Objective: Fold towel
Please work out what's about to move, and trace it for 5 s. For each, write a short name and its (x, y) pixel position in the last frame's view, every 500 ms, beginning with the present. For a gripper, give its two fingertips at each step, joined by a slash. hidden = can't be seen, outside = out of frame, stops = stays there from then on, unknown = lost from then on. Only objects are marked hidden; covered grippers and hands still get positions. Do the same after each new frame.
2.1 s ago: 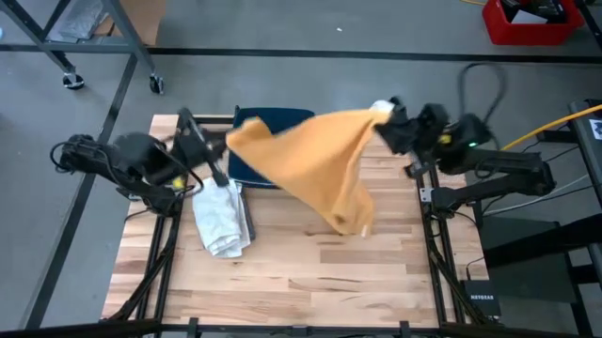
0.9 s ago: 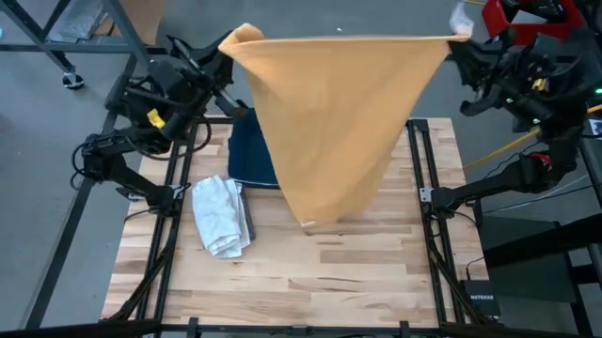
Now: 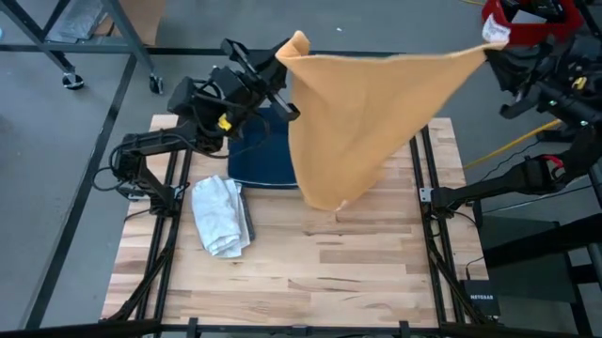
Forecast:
orange towel: (362, 116) (372, 116) (377, 119) (367, 134) (361, 154) (362, 181) (362, 207) (360, 221) (358, 229) (357, 235) (350, 213)
robot's left gripper: (291, 39)/(291, 39) (267, 25)/(267, 25) (302, 46)/(302, 46) (278, 22)/(278, 22) (306, 91)/(306, 91) (309, 146)/(309, 146) (313, 216)/(313, 216) (322, 248)/(322, 248) (321, 260)/(321, 260) (313, 287)/(313, 287) (318, 202)/(318, 202)
robot's right gripper: (481, 46)/(481, 45) (497, 33)/(497, 32) (506, 28)/(506, 28) (500, 32)/(500, 31) (451, 96)/(451, 95) (456, 111)/(455, 111) (443, 157)/(443, 157) (429, 163)/(429, 163) (421, 176)/(420, 175) (413, 193)/(413, 193) (393, 176)/(393, 175)

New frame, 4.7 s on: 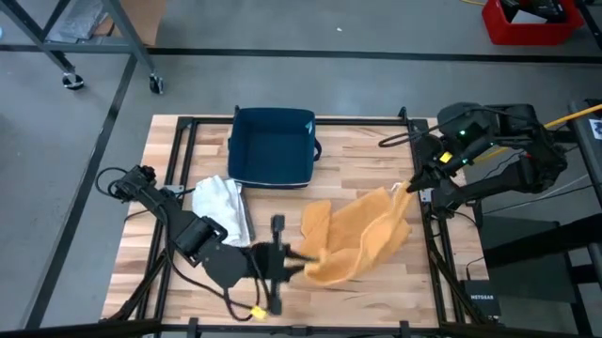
orange towel: (357, 237) (345, 197) (331, 145) (328, 141) (338, 166) (349, 208) (346, 229) (343, 240) (340, 250) (337, 256) (336, 254)
robot's left gripper: (318, 261)/(318, 261) (307, 169)/(307, 169) (236, 81)/(236, 81) (228, 70)/(228, 70) (257, 146)/(257, 146) (284, 198)/(284, 198) (299, 242)/(299, 242) (302, 281)/(302, 281) (296, 272)/(296, 272) (287, 244)/(287, 244) (280, 237)/(280, 237)
robot's right gripper: (408, 193)/(408, 192) (387, 152)/(386, 152) (432, 81)/(432, 80) (452, 58)/(452, 57) (449, 110)/(449, 110) (445, 151)/(445, 151) (433, 178)/(433, 178) (419, 201)/(419, 201) (407, 211)/(407, 211) (399, 211)/(399, 211) (388, 206)/(388, 206)

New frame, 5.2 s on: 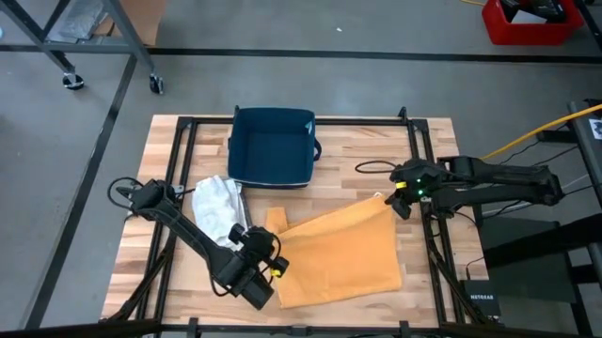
robot's left gripper: (275, 235)/(275, 235) (267, 224)/(267, 224) (265, 212)/(267, 213) (255, 208)/(263, 213) (253, 240)/(260, 248) (277, 278)/(281, 289) (292, 298)/(295, 310) (289, 302)/(290, 312) (289, 299)/(291, 312) (288, 299)/(287, 314) (288, 295)/(288, 309)
robot's right gripper: (386, 203)/(386, 202) (376, 198)/(376, 198) (376, 193)/(377, 192) (376, 195)/(381, 185) (388, 227)/(390, 219) (394, 249)/(395, 241) (401, 277)/(400, 268) (400, 291)/(399, 282) (390, 293)/(389, 283) (390, 290)/(389, 280) (385, 287)/(385, 277)

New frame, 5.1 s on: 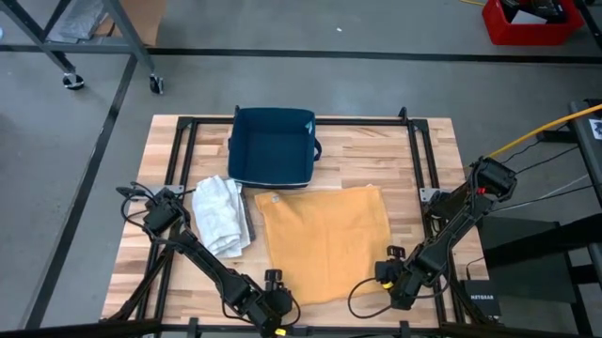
orange towel: (329, 246) (335, 248) (338, 250) (338, 250) (338, 250) (340, 253) (340, 253) (344, 254) (340, 261) (340, 252) (339, 242)
robot's left gripper: (288, 294)/(288, 308) (288, 295)/(288, 307) (288, 294)/(288, 307) (288, 294)/(287, 307) (288, 294)/(287, 307) (288, 294)/(287, 307) (289, 293)/(289, 306) (290, 297)/(290, 298) (289, 304)/(289, 304) (292, 269)/(292, 269) (288, 242)/(288, 242)
robot's right gripper: (385, 287)/(384, 277) (397, 302)/(396, 291) (397, 308)/(396, 297) (389, 306)/(389, 295) (393, 304)/(393, 293) (393, 311)/(393, 300) (392, 310)/(392, 299) (394, 309)/(394, 308) (397, 308)/(397, 308) (403, 266)/(403, 266) (393, 239)/(393, 239)

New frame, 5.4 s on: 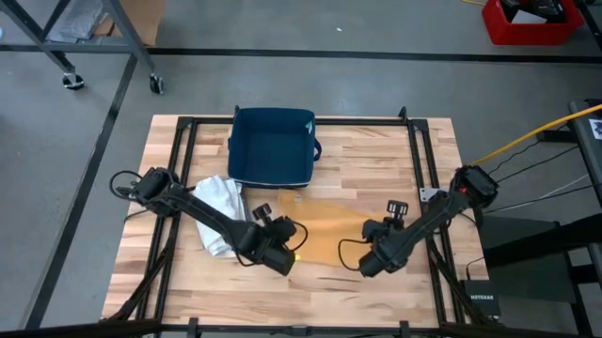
robot's left gripper: (288, 225)/(288, 225) (290, 208)/(291, 209) (289, 202)/(293, 207) (279, 188)/(286, 194) (267, 209)/(271, 214) (245, 232)/(247, 237) (265, 255)/(267, 262) (275, 247)/(277, 251) (284, 222)/(285, 223) (282, 228)/(282, 228) (277, 249)/(277, 249)
robot's right gripper: (391, 222)/(391, 222) (389, 220)/(389, 220) (387, 221)/(388, 215) (389, 227)/(392, 216) (393, 240)/(395, 228) (386, 266)/(389, 254) (362, 281)/(365, 269) (349, 267)/(357, 258) (351, 265)/(361, 260) (364, 266)/(374, 261) (374, 255)/(385, 250)

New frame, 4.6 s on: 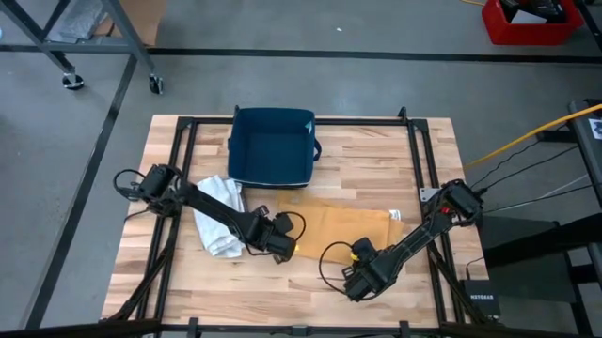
orange towel: (337, 231) (328, 237) (326, 238) (326, 238) (326, 238) (325, 242) (319, 236) (319, 236) (319, 236) (321, 235) (327, 232)
robot's left gripper: (281, 232)/(281, 232) (280, 258)/(280, 258) (294, 270)/(294, 270) (300, 243)/(301, 243) (281, 232)/(281, 232) (285, 260)/(285, 260) (297, 265)/(297, 265) (290, 263)/(290, 263) (278, 263)/(278, 264) (277, 269)/(277, 269) (283, 272)/(283, 275)
robot's right gripper: (364, 265)/(374, 261) (376, 252)/(386, 247) (369, 243)/(379, 238) (354, 255)/(364, 248) (340, 258)/(350, 252) (351, 247)/(361, 243) (344, 232)/(354, 226) (324, 257)/(333, 250) (315, 275)/(323, 268) (340, 272)/(349, 264) (334, 270)/(342, 260)

